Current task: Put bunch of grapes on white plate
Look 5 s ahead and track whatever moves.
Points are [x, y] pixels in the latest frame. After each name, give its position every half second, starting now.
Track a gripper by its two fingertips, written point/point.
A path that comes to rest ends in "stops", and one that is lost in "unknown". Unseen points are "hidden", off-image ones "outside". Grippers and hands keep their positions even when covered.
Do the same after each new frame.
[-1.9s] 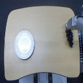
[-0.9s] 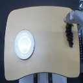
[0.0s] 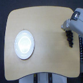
bunch of dark grapes: [70, 34] [70, 34] [70, 34] [70, 34] [70, 34] [69, 34] [69, 34] [68, 32] [66, 28] [60, 27] [48, 31]
grey robot gripper: [64, 30]/[72, 29] [65, 30]/[72, 29] [65, 30]/[72, 30] [65, 30]/[72, 30] [66, 30]/[71, 30] [67, 30]/[70, 30] [68, 29]/[70, 29] [67, 27]/[69, 27] [65, 24]/[67, 24] [59, 23]/[61, 23] [46, 27]/[48, 26]

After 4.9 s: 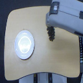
bunch of dark grapes: [51, 29] [36, 36] [30, 40] [26, 41] [25, 41] [25, 43] [24, 45] [24, 47] stops
grey robot gripper: [49, 25]/[51, 25] [34, 32]/[36, 32] [28, 36]/[30, 36] [24, 37]/[26, 37] [23, 37]/[25, 36] [23, 39]/[25, 38] [22, 41]/[25, 40] [21, 42]/[25, 41] [19, 41]/[26, 40] [17, 38]/[25, 37] [14, 34]/[24, 33]

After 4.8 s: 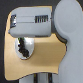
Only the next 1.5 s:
grey robot gripper: [14, 35]/[23, 34] [15, 33]/[25, 32] [30, 35]/[41, 34] [48, 32]/[58, 31]

